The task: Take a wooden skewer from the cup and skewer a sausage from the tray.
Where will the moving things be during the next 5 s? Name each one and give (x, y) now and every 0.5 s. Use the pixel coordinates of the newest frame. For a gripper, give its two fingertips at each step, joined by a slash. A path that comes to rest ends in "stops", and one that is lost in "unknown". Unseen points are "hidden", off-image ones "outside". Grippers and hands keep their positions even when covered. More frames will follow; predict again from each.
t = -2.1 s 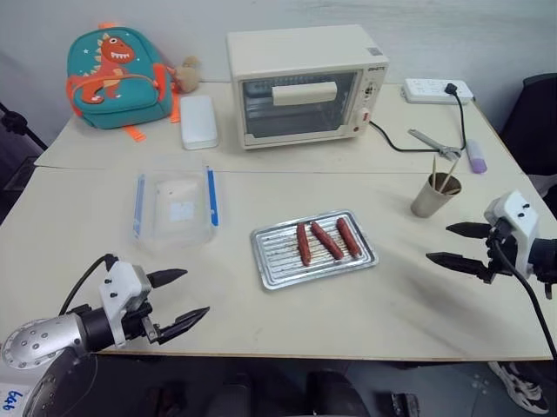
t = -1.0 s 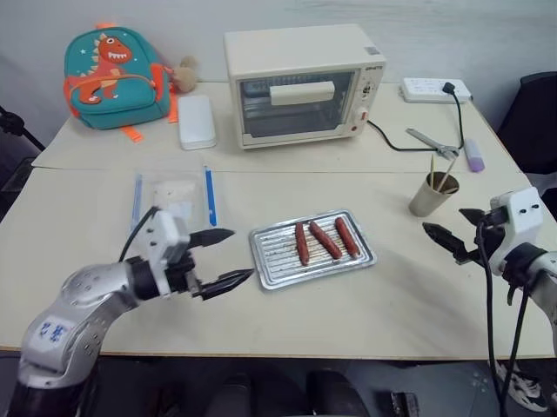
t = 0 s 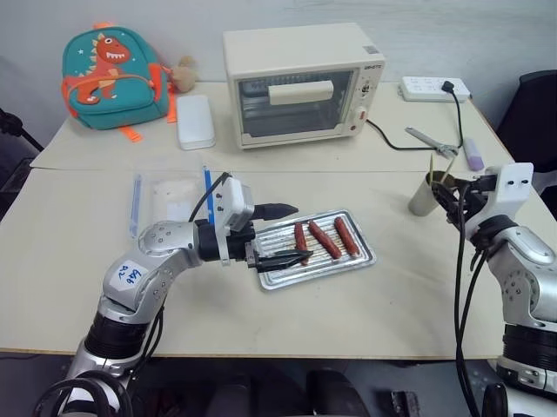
wooden skewer: (438, 198) (436, 193) (433, 184) (409, 159) (328, 173) (308, 169) (315, 168) (322, 167) (324, 165) (321, 162) (273, 193)
left gripper: (298, 209)/(313, 252) (298, 208)/(313, 251) (297, 204)/(312, 248) (294, 186)/(312, 231) (310, 163)/(331, 203) (316, 160)/(331, 184) (316, 164)/(326, 181) (317, 168)/(321, 178) (315, 168)/(318, 175) (309, 167)/(312, 173) (259, 197)/(262, 203)
right gripper: (449, 180)/(433, 182) (449, 174)/(441, 178) (450, 161)/(449, 167) (430, 126)/(432, 132) (352, 135)/(353, 140) (334, 135)/(336, 142) (340, 134)/(343, 141) (346, 132)/(349, 140) (349, 128)/(351, 137) (354, 127)/(353, 138) (361, 204)/(354, 212)

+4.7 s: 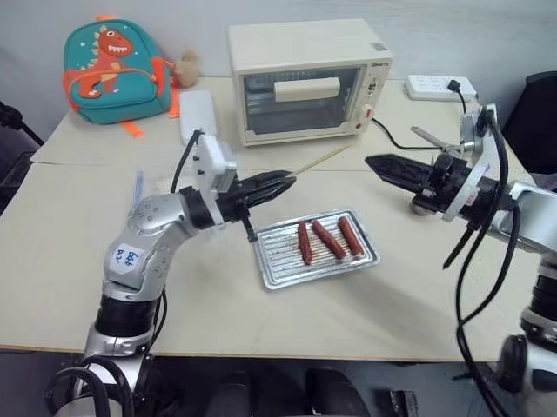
wooden skewer: (311, 165) (248, 211) (252, 211) (255, 210) (255, 209) (253, 213) (256, 228) (268, 239) (281, 251) (282, 252) (288, 252)
red sausage: (348, 236) (348, 236) (348, 236) (347, 236) (346, 234) (350, 227) (355, 226) (351, 240) (346, 255) stops
left gripper: (293, 173)/(297, 179) (237, 214)/(239, 220) (240, 213)/(242, 219) (243, 213)/(245, 219) (243, 211)/(245, 217) (241, 214)/(244, 221) (244, 227)/(247, 234) (254, 237)/(257, 245) (265, 248)/(266, 255) (264, 249)/(266, 256) (272, 248)/(273, 255)
right gripper: (366, 158)/(366, 162) (359, 235)/(346, 245) (356, 236)/(345, 245) (353, 237)/(344, 244) (351, 236)/(343, 243) (357, 228)/(351, 235) (364, 224)/(360, 234) (361, 235)/(358, 248) (358, 247)/(356, 262) stops

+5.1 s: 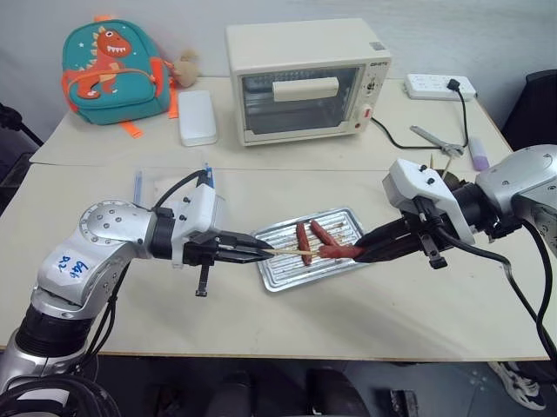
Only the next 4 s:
wooden skewer: (290, 252) (285, 250) (284, 249) (299, 249) (303, 249) (284, 244) (171, 178) (170, 196) (170, 207)
red sausage: (344, 252) (346, 254) (345, 253) (337, 254) (333, 255) (314, 239) (184, 157) (180, 181) (177, 195)
left gripper: (273, 248)/(274, 255) (267, 246)/(269, 254) (268, 245)/(269, 252) (283, 245)/(284, 252) (288, 245)/(288, 252) (269, 242)/(267, 248) (163, 189)/(169, 192) (154, 190)/(167, 193) (138, 193)/(157, 195)
right gripper: (355, 244)/(353, 260) (357, 246)/(355, 262) (356, 245)/(354, 262) (349, 246)/(346, 263) (346, 248)/(343, 264) (339, 209)/(342, 233) (319, 185)/(315, 207) (313, 177)/(305, 210) (308, 173)/(298, 212)

